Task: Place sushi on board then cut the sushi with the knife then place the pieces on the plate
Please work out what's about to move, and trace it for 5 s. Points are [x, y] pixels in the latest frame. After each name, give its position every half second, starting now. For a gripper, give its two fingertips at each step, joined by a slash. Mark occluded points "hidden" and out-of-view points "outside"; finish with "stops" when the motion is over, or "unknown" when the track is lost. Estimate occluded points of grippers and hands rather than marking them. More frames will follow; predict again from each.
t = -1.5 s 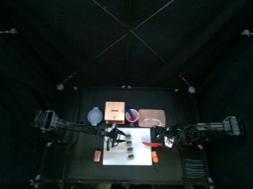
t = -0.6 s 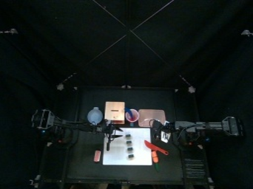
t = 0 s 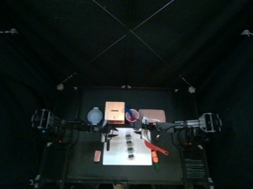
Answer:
sushi roll piece: [128, 137] [128, 137] [128, 137] [132, 132] [140, 124] [143, 121] [144, 120] stops
robot's right gripper: [137, 133]/[138, 125] [130, 139]/[130, 132] [129, 141]/[130, 133] [130, 139]/[130, 134] [141, 126]/[143, 122] [145, 121]/[147, 116] [143, 120]/[146, 115] [134, 139]/[134, 132] [131, 145]/[131, 137] [131, 146]/[131, 139] [131, 146]/[131, 140]

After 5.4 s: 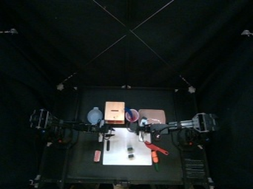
sushi roll piece: [137, 132] [146, 123] [149, 120] [149, 120] [149, 120] [149, 120] [149, 120] [149, 120] [149, 120] [146, 120] [146, 120]
sushi roll piece: [130, 150] [130, 150] [130, 150] [130, 150] [130, 150] [130, 150] [130, 150] [141, 136] [153, 121] stops
robot's right gripper: [137, 137]/[138, 131] [152, 123]/[154, 119] [152, 123]/[154, 117] [144, 128]/[146, 121] [136, 147]/[135, 139] [132, 152]/[132, 144] [131, 152]/[131, 146] [141, 135]/[142, 130] [156, 122]/[159, 118] [157, 124]/[160, 119] [155, 123]/[159, 117]

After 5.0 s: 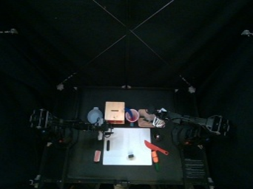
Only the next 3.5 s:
sushi roll piece: [131, 157] [131, 157] [131, 157] [131, 157] [133, 149] [142, 132] [151, 116] [152, 114]
robot's right gripper: [155, 123]/[159, 117] [146, 133]/[148, 125] [136, 153]/[135, 144] [133, 162]/[132, 152] [133, 159]/[132, 154] [145, 130]/[146, 126] [155, 117]/[158, 114] [154, 117]/[158, 111]

